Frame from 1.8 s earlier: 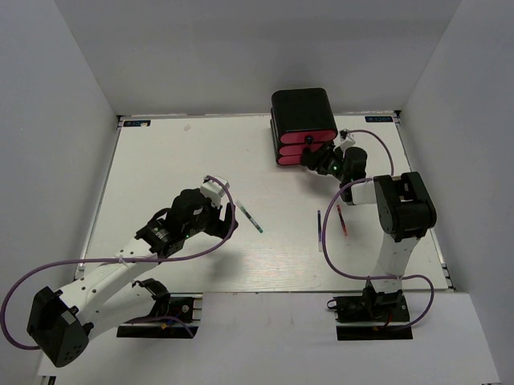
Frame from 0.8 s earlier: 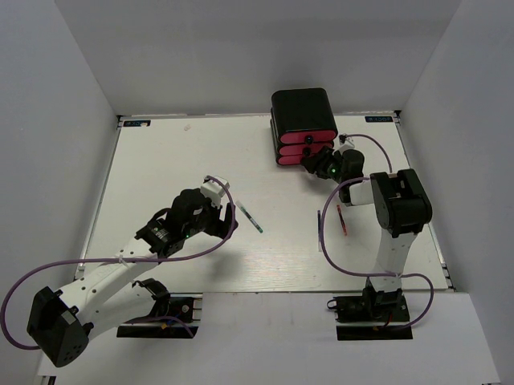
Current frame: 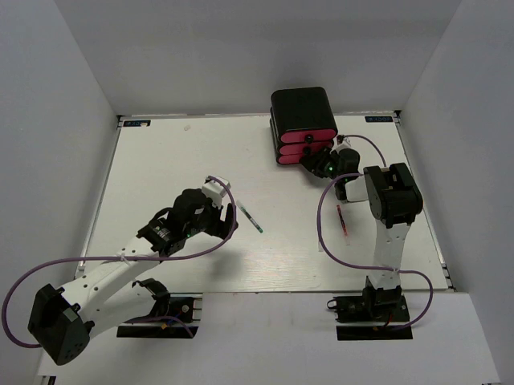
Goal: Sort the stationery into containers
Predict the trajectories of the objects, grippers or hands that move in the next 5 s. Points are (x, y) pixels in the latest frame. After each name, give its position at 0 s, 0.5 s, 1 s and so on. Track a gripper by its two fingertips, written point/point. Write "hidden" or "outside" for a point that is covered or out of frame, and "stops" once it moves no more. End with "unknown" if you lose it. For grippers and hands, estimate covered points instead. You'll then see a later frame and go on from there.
green pen: (250, 217) (250, 217) (250, 217) (250, 217) (252, 215) (267, 202) hidden hidden hidden hidden hidden
pink bottom drawer: (303, 152) (305, 161) (306, 168) stops
robot's left gripper: (217, 214)/(237, 224) (224, 224)/(246, 227) (231, 221)/(253, 213) (241, 221)/(257, 212) (251, 221)/(253, 220) (257, 216)/(259, 216) (296, 168)/(296, 169) (303, 163)/(304, 164) (300, 158)/(302, 162) (295, 151)/(303, 163) (243, 174)/(265, 188)
robot's right gripper: (302, 160)/(306, 162) (304, 178)/(311, 181) (311, 182)/(323, 185) (331, 177)/(339, 176) (349, 178)/(349, 178) (347, 179)/(354, 178) (351, 179)/(353, 178) (355, 178)/(359, 177) (358, 179)/(365, 177) (352, 186)/(362, 183) (336, 201)/(347, 198)

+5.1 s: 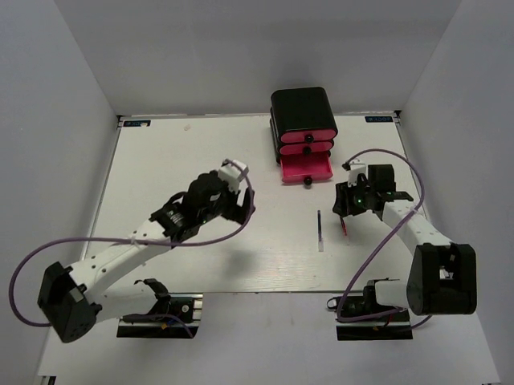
red pen: (343, 224) (343, 224) (340, 216) (319, 161) (307, 166) stops
robot's left gripper: (232, 194)/(254, 206) (212, 211)/(236, 221) (213, 212)/(236, 222) (213, 213)/(237, 223) (214, 215)/(238, 225) (217, 214)/(240, 225) (267, 224)/(269, 226) (312, 232)/(327, 237) (315, 231)/(330, 234) (315, 231)/(318, 232) (288, 230)/(290, 231)
robot's right gripper: (334, 209)/(345, 206) (339, 222)/(346, 219) (339, 219)/(339, 218) (321, 163)/(321, 162) (305, 162)/(305, 161) (302, 163)/(302, 153) (327, 171)/(329, 170) (360, 186)/(367, 185) (374, 184)/(382, 185) stops

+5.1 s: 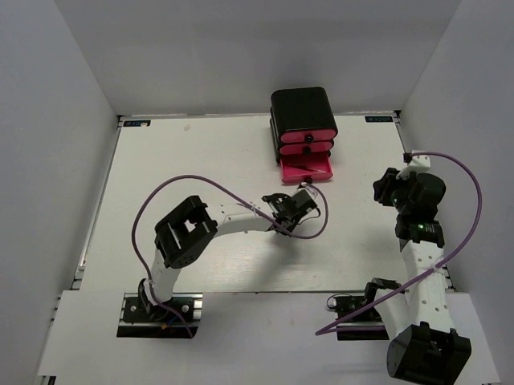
robot's left gripper: (282, 225)/(284, 226) (293, 185)/(294, 186) (299, 165)/(300, 166) (304, 156)/(305, 158) (297, 152)/(304, 164) (290, 147)/(290, 147) (205, 210)/(228, 221) (200, 211)/(224, 221) stops
robot's right gripper: (375, 183)/(383, 184) (372, 185)/(380, 186) (371, 185)/(380, 186) (371, 185)/(380, 186) (371, 185)/(380, 186) (346, 196)/(358, 192) (311, 210)/(322, 206) (304, 194)/(314, 195) (303, 185)/(311, 187) (304, 179)/(309, 181) (304, 173)/(310, 174)

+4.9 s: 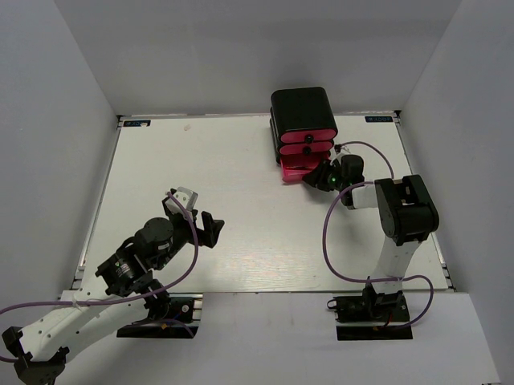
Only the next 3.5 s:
pink bottom drawer: (306, 167) (305, 160) (304, 155) (304, 153) stops
robot's right gripper: (304, 177)/(309, 179) (303, 167)/(308, 169) (301, 161)/(306, 164) (300, 158)/(305, 161) (300, 157)/(304, 159) (299, 160)/(308, 166) (310, 177)/(327, 176) (336, 184)/(361, 175)

